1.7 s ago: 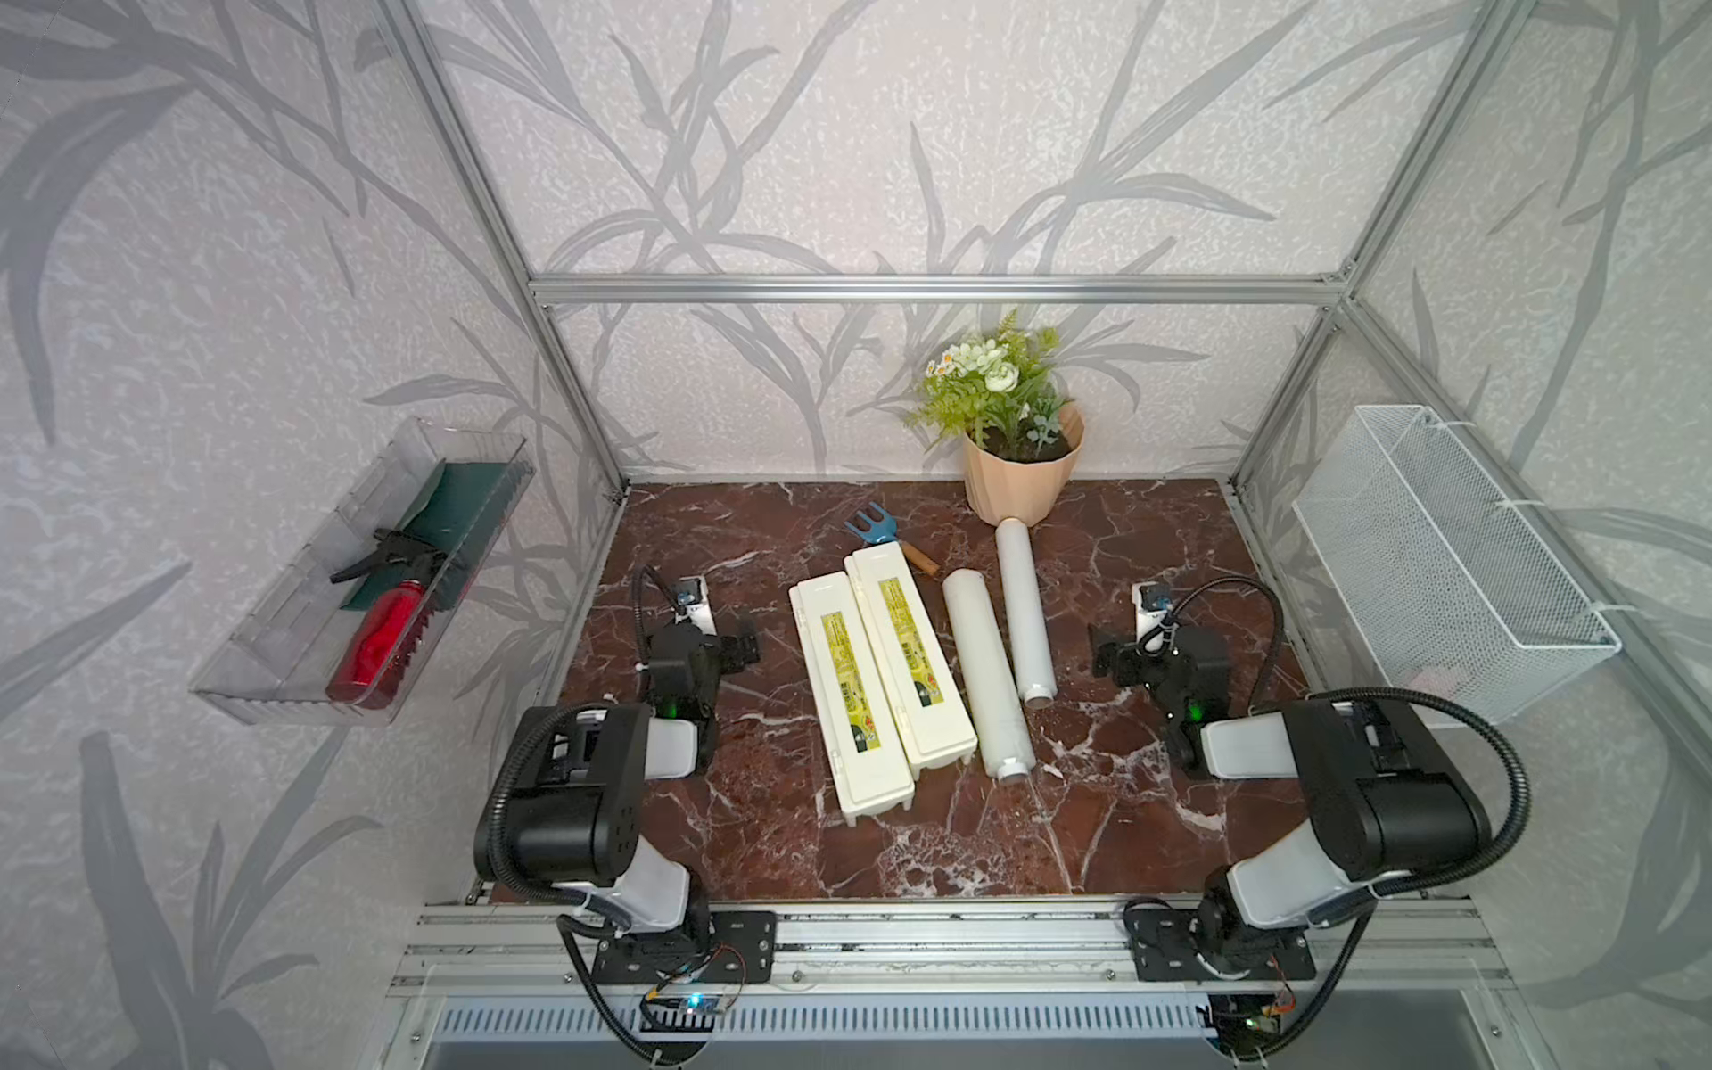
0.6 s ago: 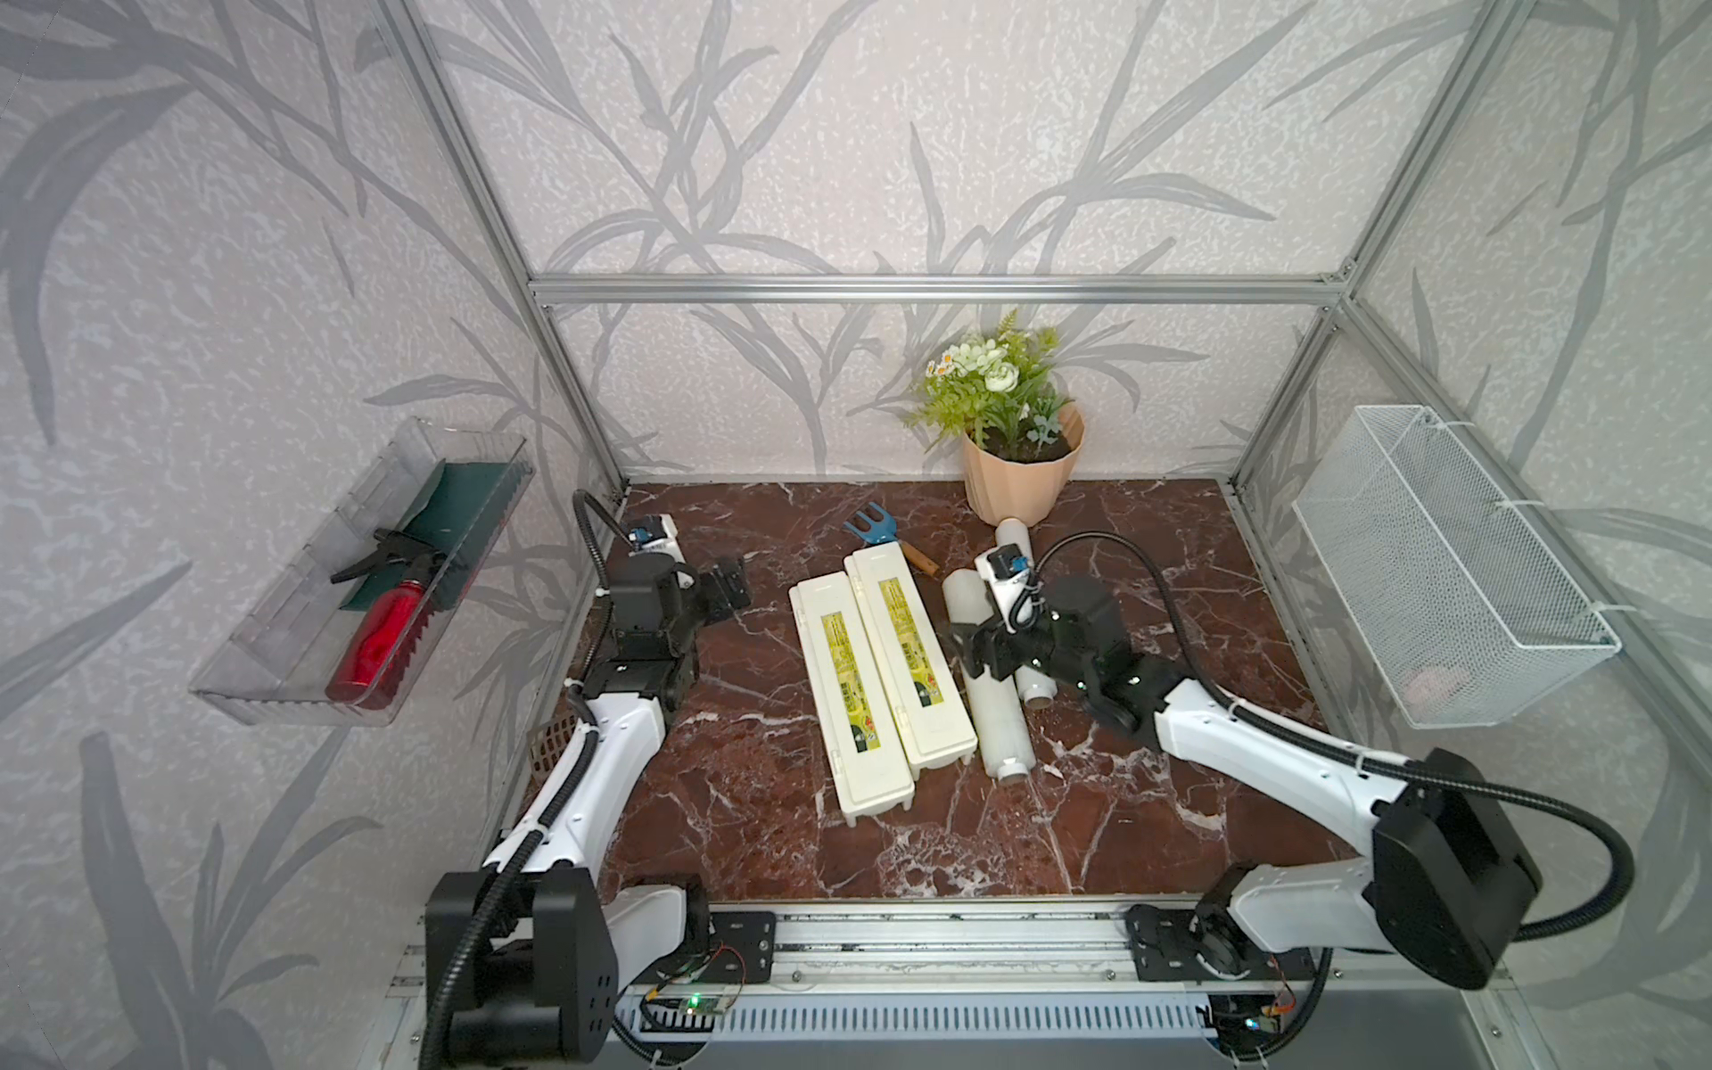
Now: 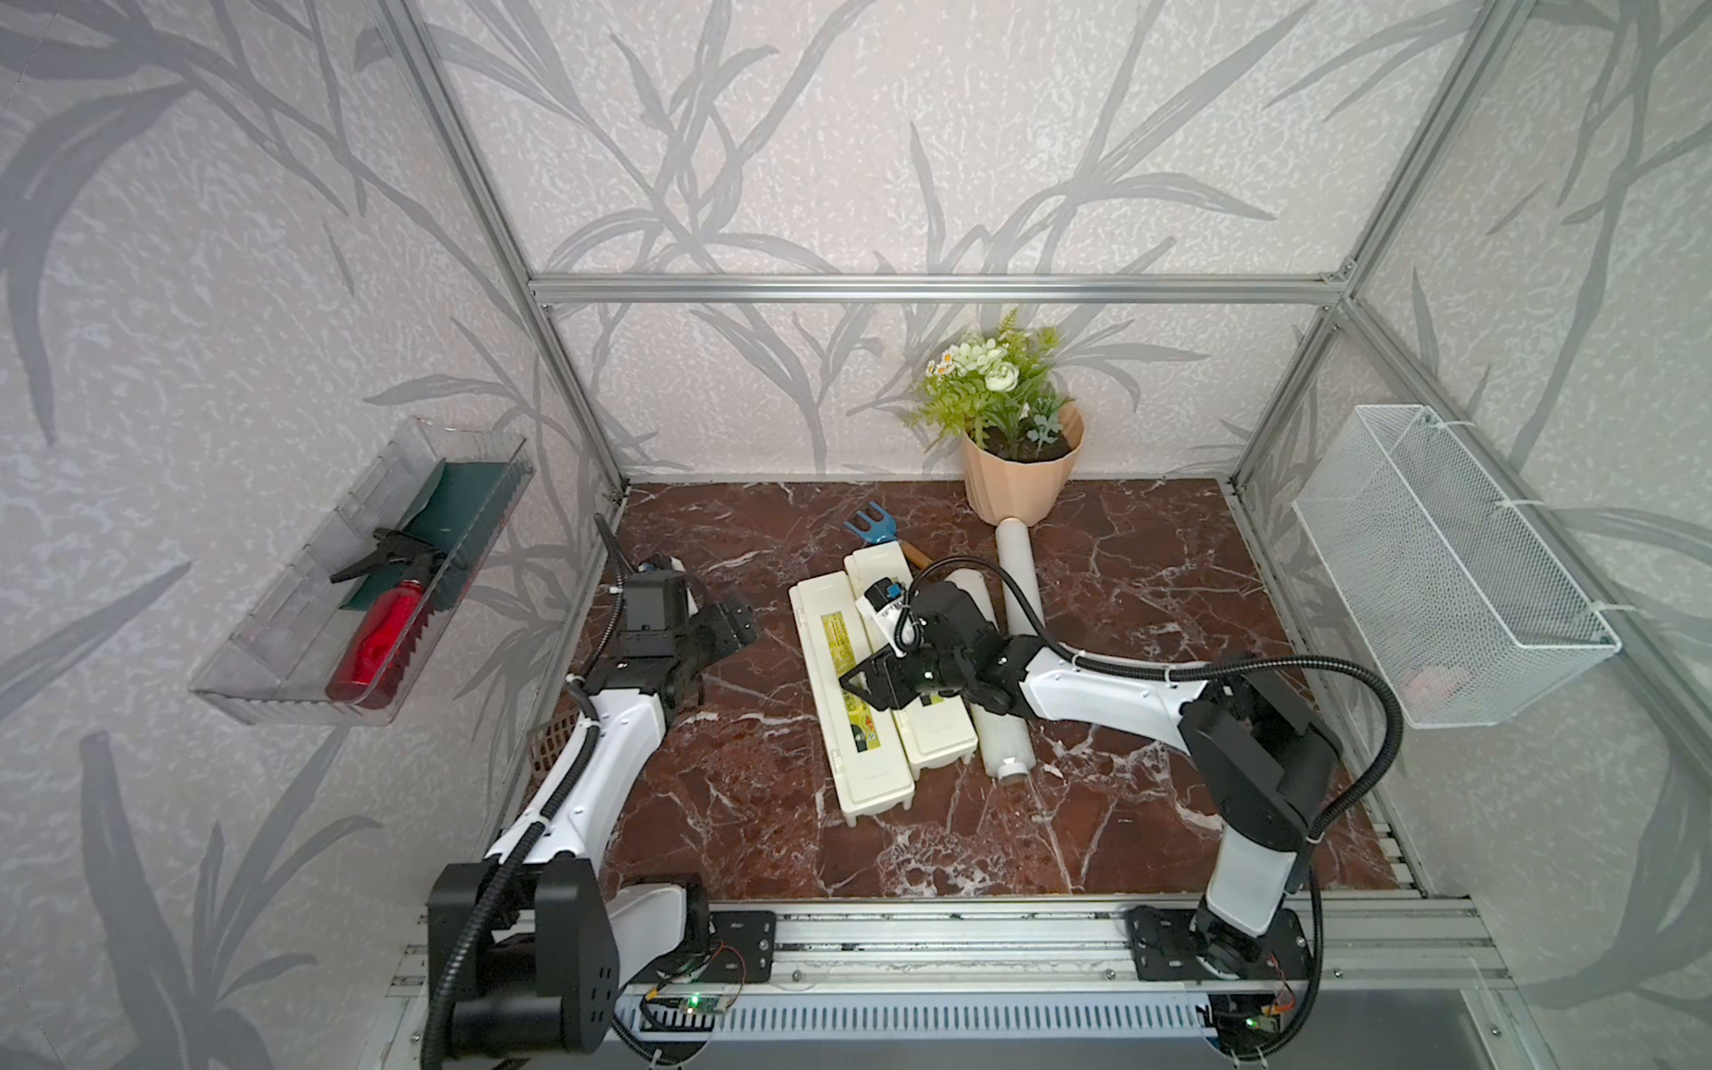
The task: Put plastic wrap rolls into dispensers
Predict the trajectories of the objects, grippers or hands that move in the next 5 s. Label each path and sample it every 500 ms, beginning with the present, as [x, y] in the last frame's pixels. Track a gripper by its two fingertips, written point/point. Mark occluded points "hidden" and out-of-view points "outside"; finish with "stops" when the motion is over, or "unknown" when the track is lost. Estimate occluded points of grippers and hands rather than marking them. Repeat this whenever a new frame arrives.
cream dispenser lid with yellow label: [848, 687] [848, 687] [848, 687] [848, 687] [852, 687] [862, 687] [868, 686] [873, 685] [866, 684] [855, 660] [864, 597]
cream dispenser base tray: [851, 698] [851, 698] [851, 698] [851, 698] [853, 698] [862, 698] [868, 697] [873, 696] [866, 694] [854, 669] [859, 611]
robot's left gripper: [693, 639]/[747, 609] [705, 645]/[757, 615] [715, 638]/[764, 607] [685, 608]/[734, 574] [683, 618]/[730, 582] [682, 617]/[728, 581] [688, 619]/[732, 582] [694, 621]/[737, 584] [695, 621]/[737, 584] [673, 604]/[724, 575] [664, 524]/[723, 521]
robot's right gripper: [843, 680]/[865, 665] [851, 658]/[886, 643] [839, 641]/[893, 614] [785, 645]/[843, 616] [784, 658]/[840, 623] [786, 645]/[843, 614] [821, 643]/[882, 619] [827, 632]/[889, 616] [813, 640]/[872, 621] [790, 643]/[833, 620] [781, 565]/[823, 527]

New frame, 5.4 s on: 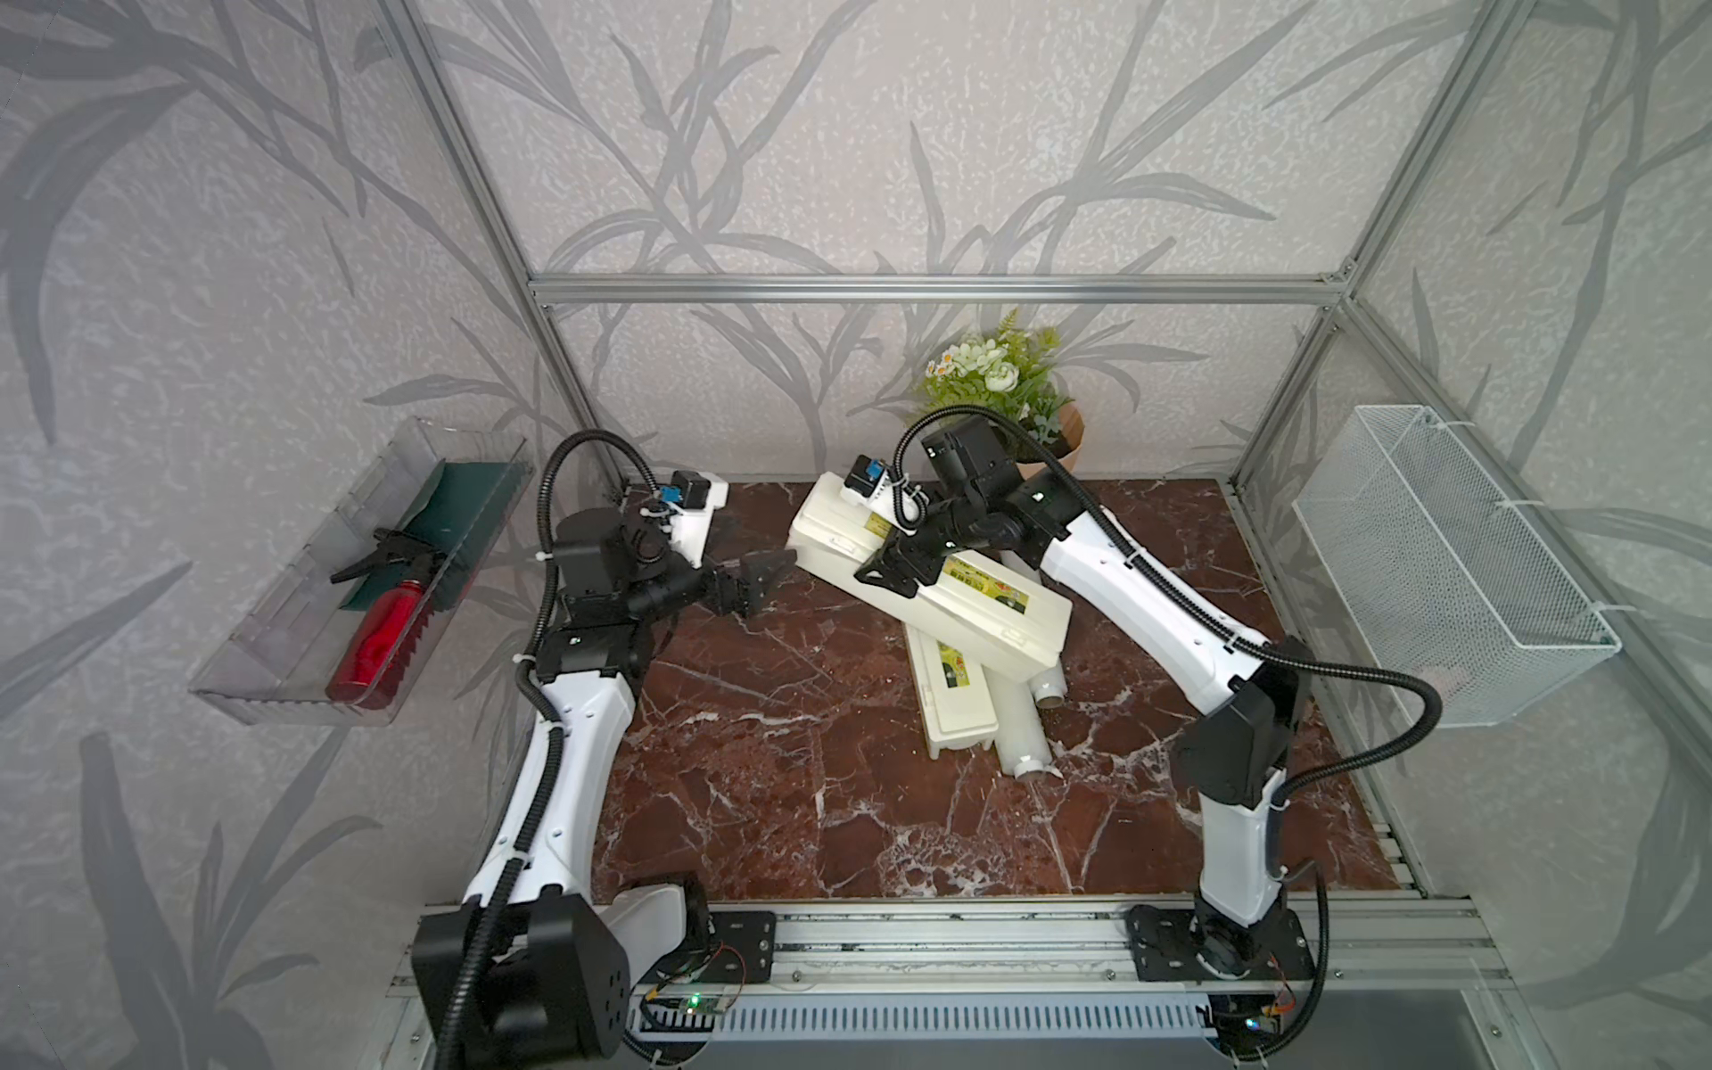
cream dispenser lid with yellow label: [931, 570] [984, 575] [987, 580] [989, 587] [995, 596] [996, 601] [995, 602] [1006, 588] [1013, 564] [983, 577] [981, 613]
cream dispenser base tray: [926, 583] [979, 591] [982, 594] [983, 601] [987, 609] [986, 616] [978, 622] [971, 618] [885, 576] [788, 537] [776, 532]
cream dispenser box with yellow label: [942, 645] [942, 645] [942, 645] [942, 645] [942, 645] [942, 645] [942, 645] [942, 645] [926, 645] [890, 646] [882, 650]
robot's left gripper: [743, 520]/[792, 555] [828, 545]/[858, 601] [863, 552]/[887, 614] [886, 562]/[902, 623] [894, 568]/[909, 629] [895, 570]/[907, 635] [891, 578]/[904, 643] [878, 576]/[896, 640] [811, 557]/[851, 610] [712, 566]/[777, 585] [677, 548]/[747, 555]
robot's right gripper: [853, 572]/[876, 524] [922, 602]/[926, 543] [929, 614]/[927, 553] [932, 627]/[927, 566] [936, 641]/[933, 566] [935, 638]/[931, 568] [931, 643]/[925, 581] [947, 613]/[947, 551] [954, 568]/[971, 509] [894, 581]/[916, 529] [869, 616]/[899, 575]

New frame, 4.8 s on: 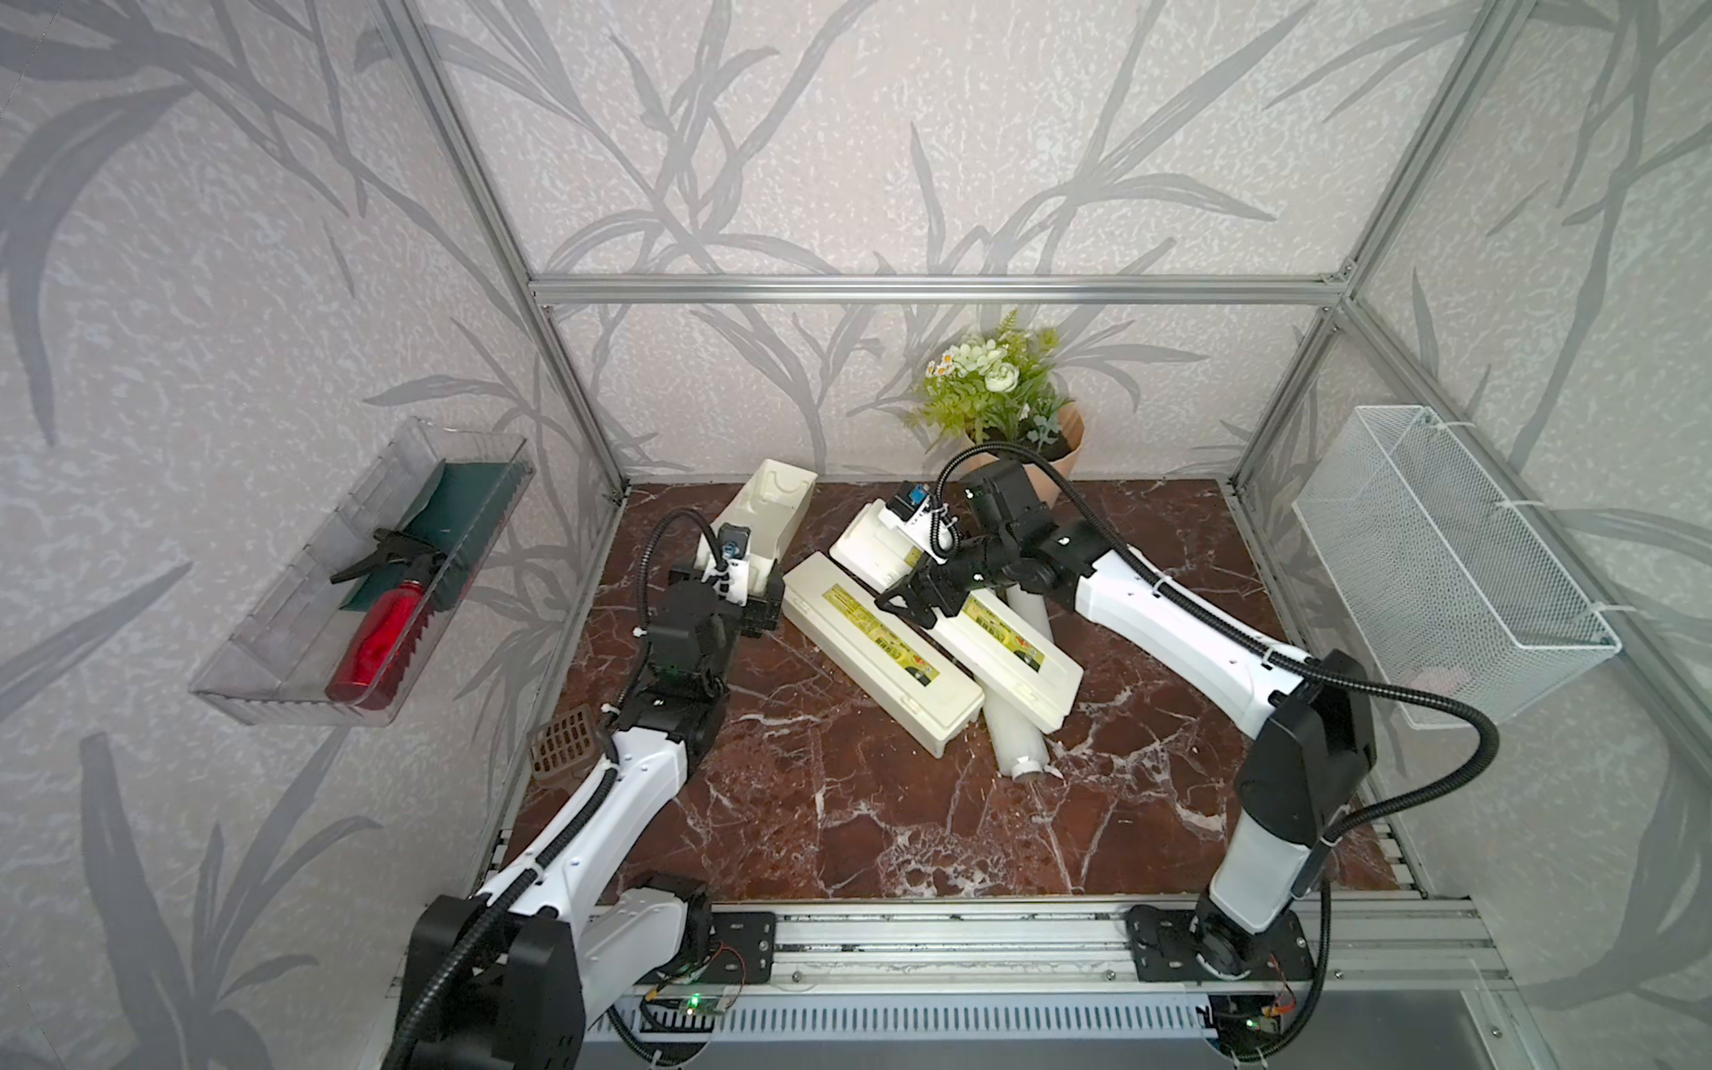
cream dispenser lid with yellow label: [958, 613] [1028, 613] [1139, 628] [1160, 663] [1169, 695] stops
cream dispenser base tray: [754, 530] [821, 536] [956, 570] [1043, 586] [1077, 597] [1078, 614] [1090, 627] [1103, 612] [1103, 624] [1096, 648] [1093, 666]
robot's left gripper: [703, 548]/[769, 562] [710, 546]/[779, 565] [894, 571]/[942, 615] [1002, 580]/[1056, 623] [1025, 611]/[1082, 641] [1048, 644]/[1107, 673] [1055, 654]/[1114, 683] [1027, 673]/[1086, 718] [912, 594]/[979, 622] [839, 564]/[903, 573] [817, 559]/[879, 562]
robot's right gripper: [875, 600]/[903, 558] [894, 611]/[928, 572] [1077, 580]/[1129, 571] [1123, 625]/[1175, 632] [1131, 625]/[1192, 633] [1128, 577]/[1180, 596] [1101, 616]/[1115, 626] [1103, 607]/[1103, 607] [1112, 621]/[1113, 621] [1097, 628]/[1126, 626] [1004, 570]/[1033, 564]

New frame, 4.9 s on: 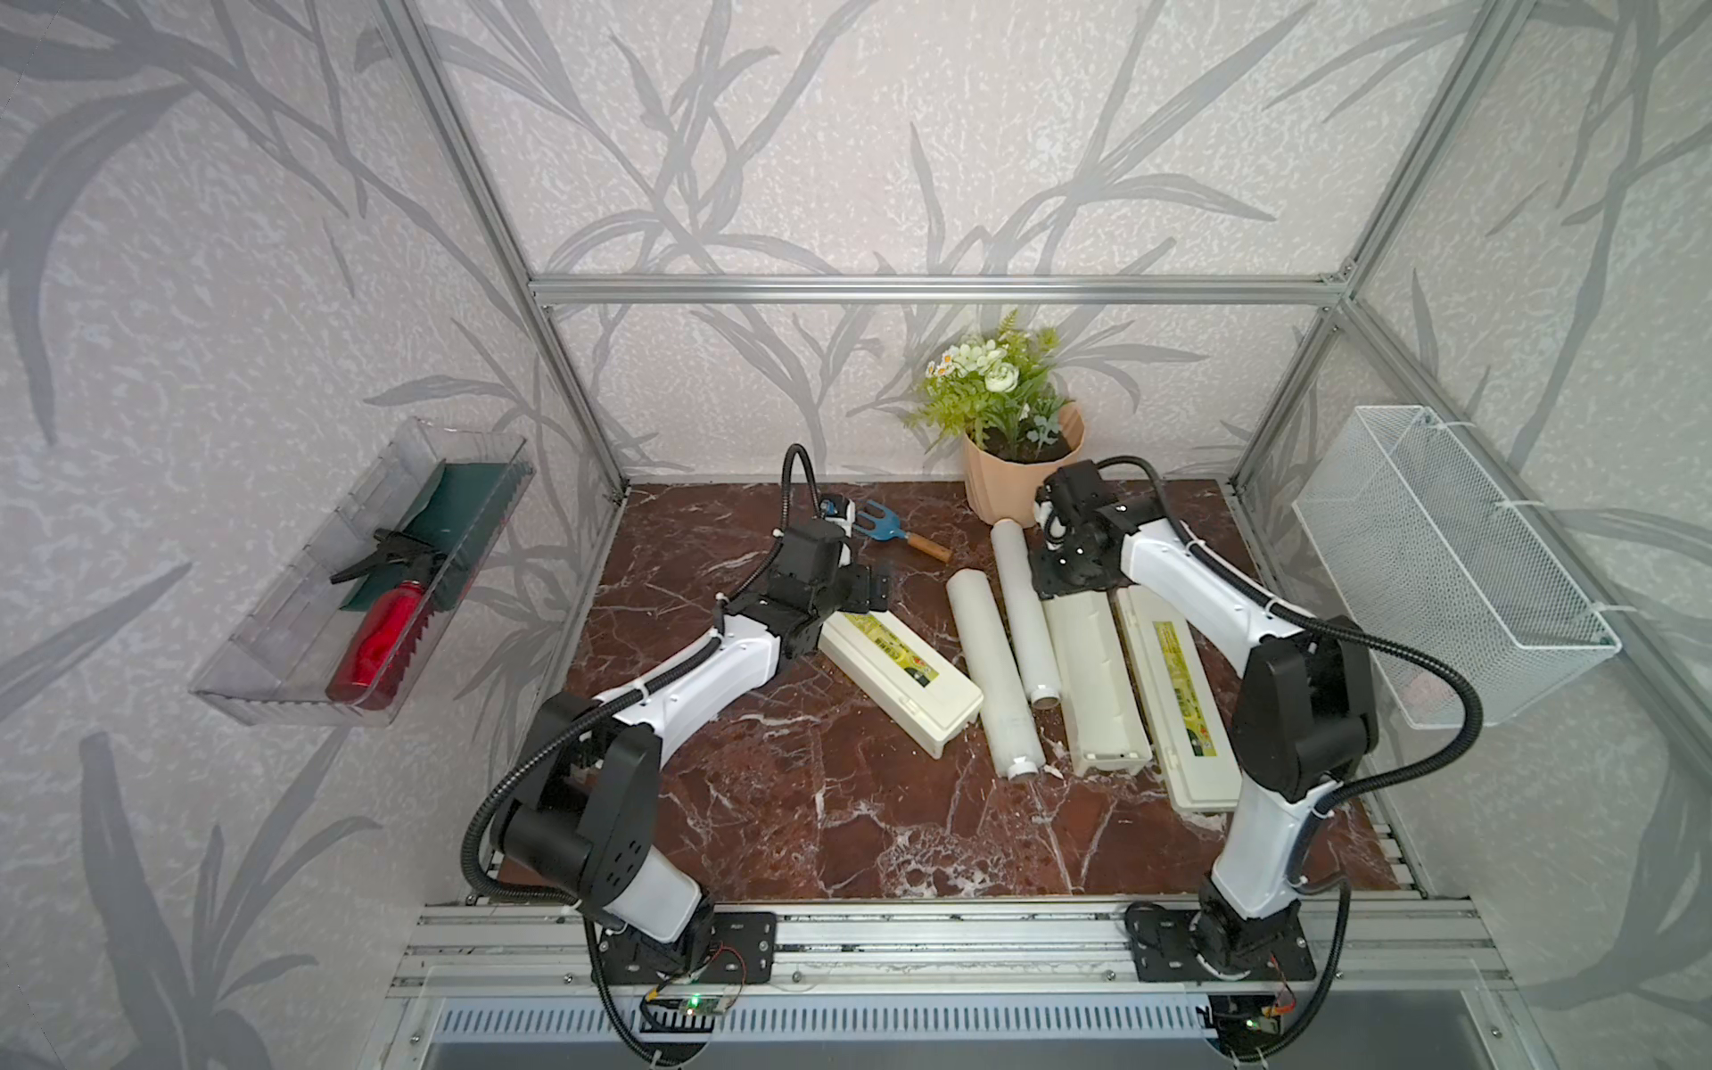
white plastic wrap roll: [1024, 610] [1023, 610] [1021, 610] [1019, 610] [1016, 610] [1022, 602] [1074, 622] [1105, 639] [1105, 660] stops
robot's left gripper: [824, 561]/[887, 567] [817, 561]/[879, 564] [817, 563]/[879, 565] [817, 563]/[879, 565] [818, 564]/[880, 565] [814, 562]/[877, 563] [823, 565]/[884, 565] [835, 569]/[894, 569] [838, 566]/[898, 566] [845, 565]/[905, 567] [893, 556]/[953, 568]
robot's right gripper: [1036, 582]/[1066, 576] [1002, 590]/[1028, 584] [997, 599]/[1030, 591] [995, 597]/[1027, 590] [989, 599]/[1023, 594] [990, 613]/[1021, 608] [1052, 593]/[1088, 592] [1075, 630]/[1110, 628] [1074, 649]/[1108, 647] [1064, 654]/[1115, 651] [1096, 604]/[1162, 604]

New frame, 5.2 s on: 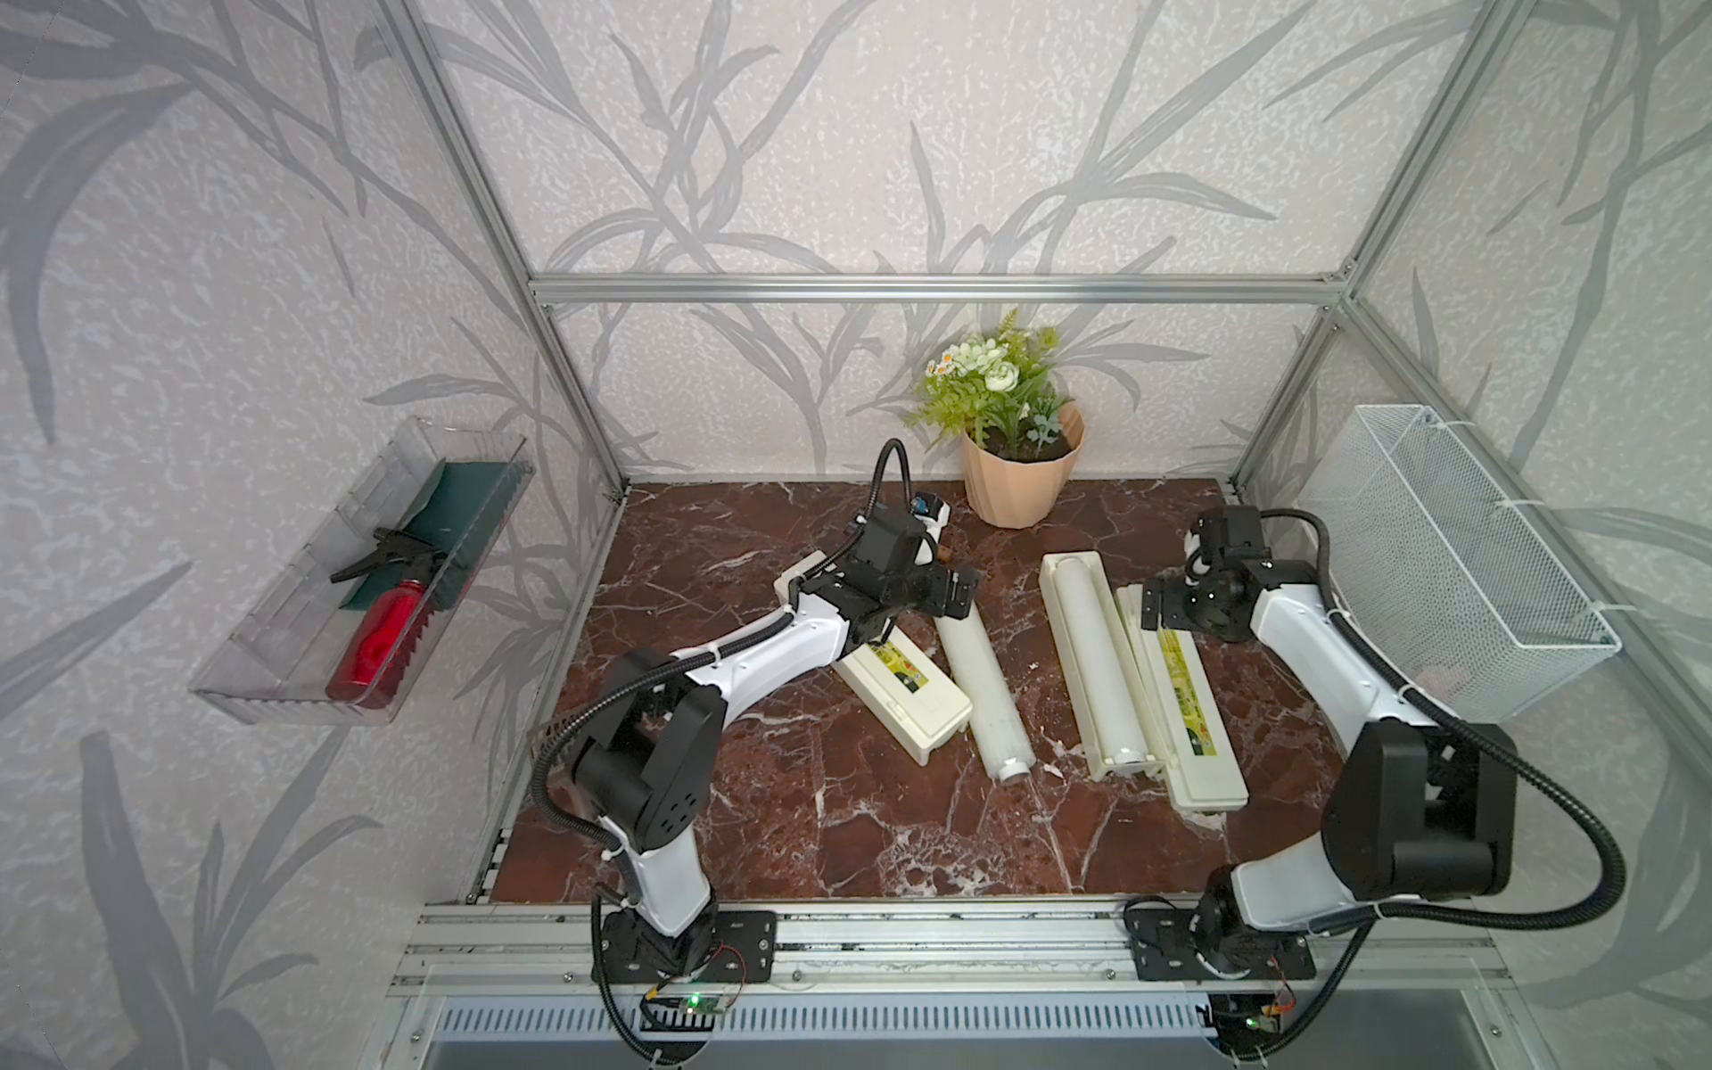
cream dispenser lid with yellow label: [1180, 698] [1180, 696] [1175, 689] [1176, 655] [1159, 639] [1129, 639] [1102, 637] [1080, 619] [1067, 601] [1069, 611] [1074, 616]
cream dispenser base tray: [1099, 666] [1095, 666] [1092, 666] [1088, 666] [1083, 666] [1078, 666] [1074, 662] [1068, 652] stops
robot's left gripper: [915, 562]/[975, 578] [917, 566]/[975, 583] [925, 548]/[984, 567] [913, 552]/[971, 570] [901, 564]/[959, 581] [905, 568]/[962, 587] [900, 579]/[957, 600] [909, 582]/[964, 605] [914, 588]/[967, 614] stops
robot's right gripper: [1144, 610]/[1212, 617] [1129, 633]/[1190, 638] [1128, 633]/[1182, 636] [1138, 596]/[1194, 600] [1125, 580]/[1182, 583] [1094, 573]/[1150, 582] [1064, 573]/[1118, 580] [1044, 558]/[1097, 564] [1033, 526]/[1086, 534] [1034, 544]/[1086, 552] [1039, 551]/[1092, 559]

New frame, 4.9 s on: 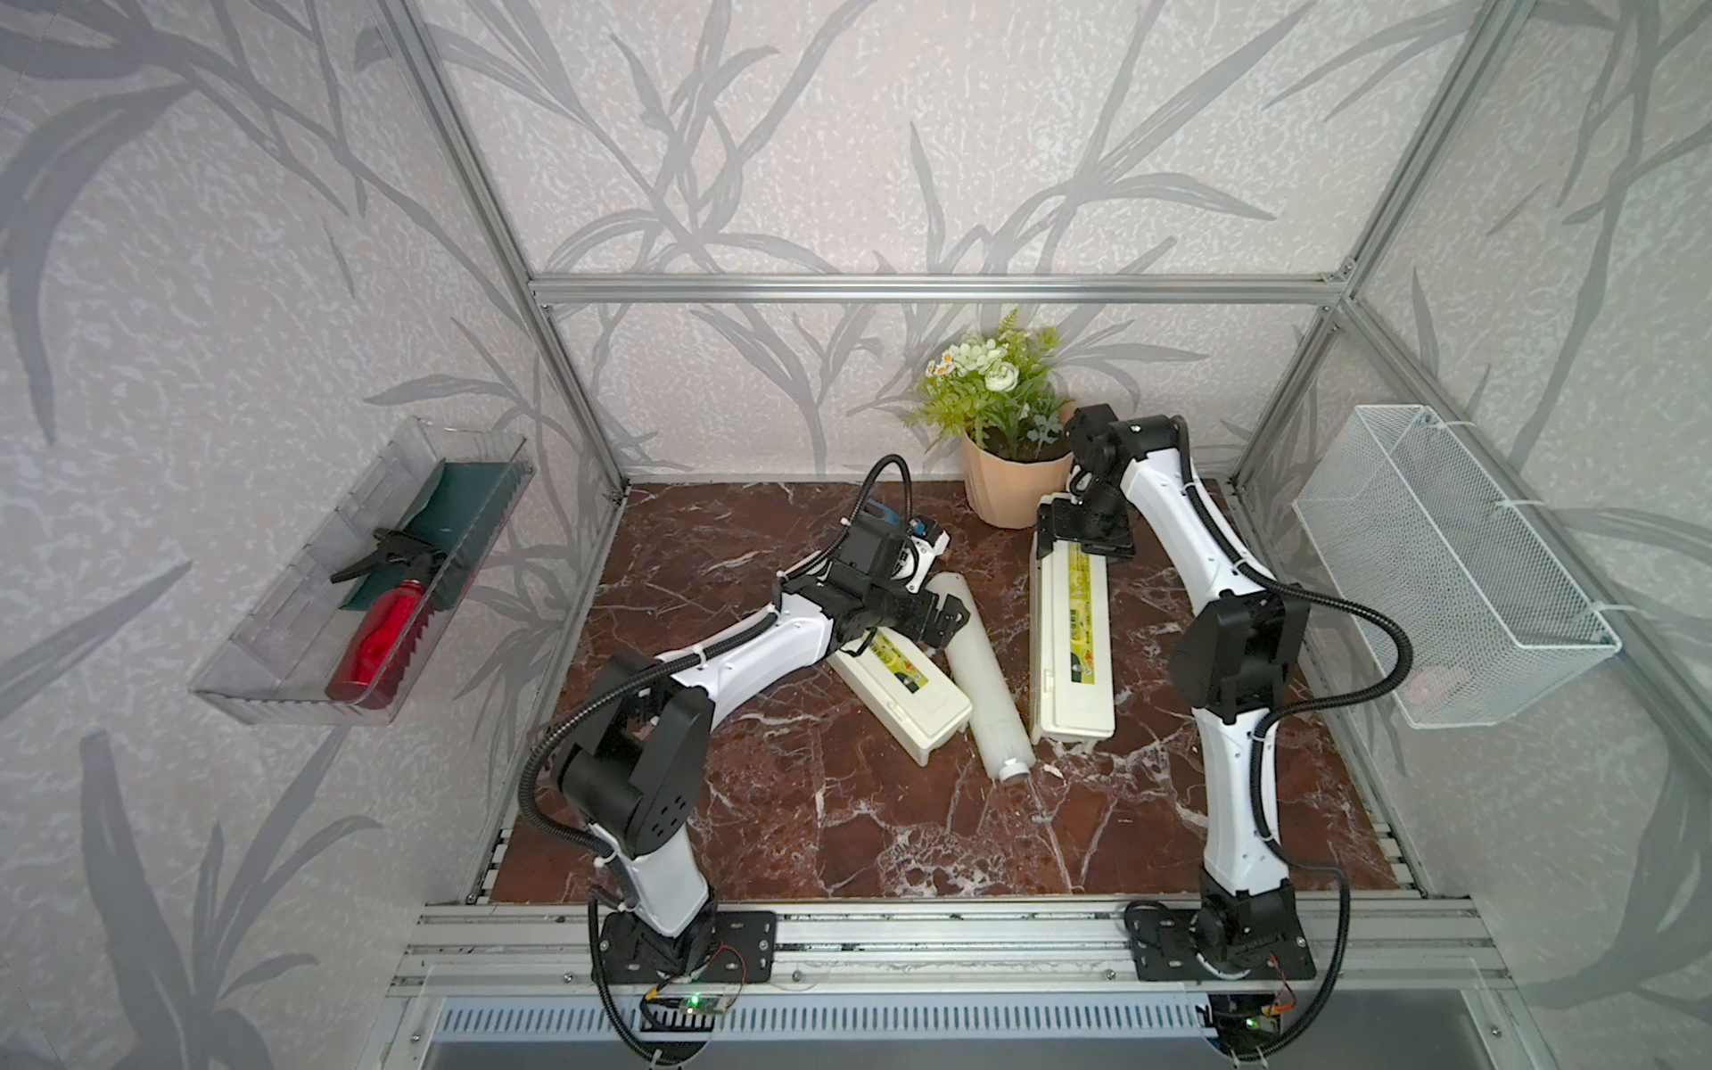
robot's left gripper: [915, 593]/[967, 619] [915, 593]/[967, 619] [914, 597]/[966, 622] [915, 600]/[966, 625] [965, 621]/[1008, 656] [1010, 651]/[1052, 685] stops

